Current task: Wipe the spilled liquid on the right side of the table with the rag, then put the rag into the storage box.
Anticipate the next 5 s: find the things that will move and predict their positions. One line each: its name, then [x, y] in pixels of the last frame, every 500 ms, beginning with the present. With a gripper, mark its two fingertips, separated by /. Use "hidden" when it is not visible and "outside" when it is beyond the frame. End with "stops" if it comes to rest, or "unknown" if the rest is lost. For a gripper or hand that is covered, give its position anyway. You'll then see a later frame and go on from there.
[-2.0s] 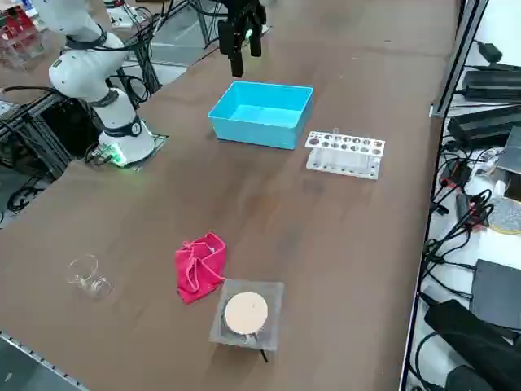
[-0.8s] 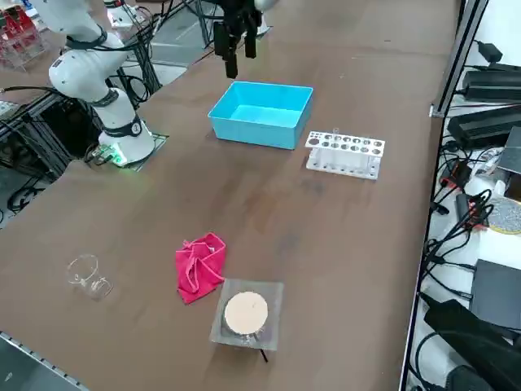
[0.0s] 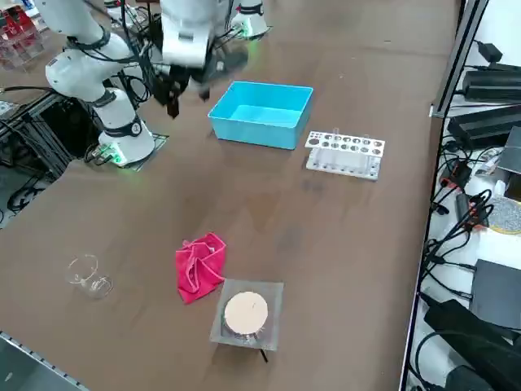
pink rag: [200, 267] [200, 267] [200, 267] [200, 267] [200, 267] [200, 267] [200, 267] [200, 267] [200, 267] [207, 259] [221, 238]
gripper: [172, 118]/[204, 101] [188, 181]/[220, 166] [196, 202]/[229, 189] [194, 225]/[229, 214] [189, 269]/[224, 258] [167, 279]/[202, 269] [159, 281]/[188, 273] [177, 279]/[185, 277] [185, 274]/[186, 273] [220, 231]/[221, 230] [261, 193]/[262, 193]

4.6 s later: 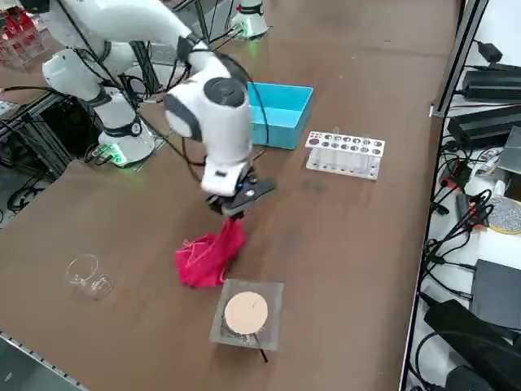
pink rag: [208, 257] [225, 231] [241, 206] [257, 181] [258, 167] [258, 164] [257, 172] [255, 192] [252, 212] [241, 237] [223, 266]
gripper: [234, 219]/[235, 218] [270, 183]/[271, 183] [289, 145]/[290, 145] [269, 120]/[269, 120] [262, 105]/[263, 105] [262, 98]/[263, 98] [251, 140]/[251, 139] [249, 189]/[249, 188] [248, 241]/[248, 240] [217, 302]/[217, 302] [163, 338]/[164, 337]

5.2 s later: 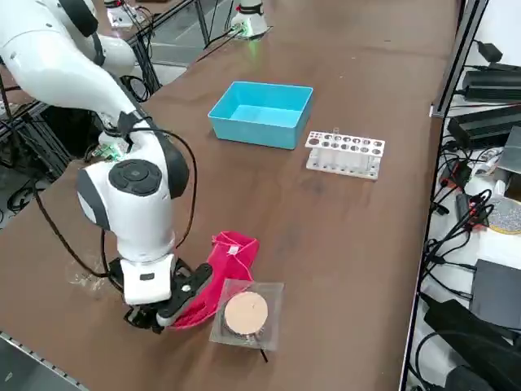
pink rag: [213, 281] [225, 266] [241, 245] [263, 216] [259, 194] [255, 178] [247, 178] [238, 185] [227, 197] [214, 212] [201, 227]
gripper: [162, 325]/[162, 325] [219, 259]/[220, 258] [270, 210]/[270, 209] [284, 163]/[284, 163] [269, 133]/[270, 132] [237, 114]/[238, 113] [222, 134]/[222, 133] [191, 162]/[191, 161] [162, 205]/[162, 204] [145, 245]/[145, 244] [179, 259]/[179, 258]

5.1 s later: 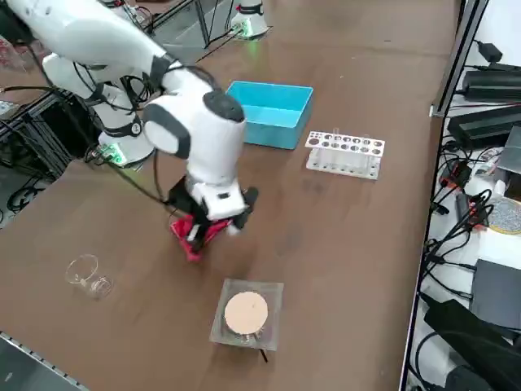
pink rag: [198, 231] [216, 217] [233, 200] [252, 167] [270, 134] [268, 106] [259, 78] [263, 85] [271, 102] [277, 116] [277, 116]
gripper: [199, 248]/[199, 247] [241, 202]/[241, 201] [267, 158]/[267, 158] [269, 121]/[270, 120] [267, 70]/[267, 69] [245, 21]/[245, 21] outside outside [253, 2]/outside [257, 12]/outside [258, 52]/[270, 34]

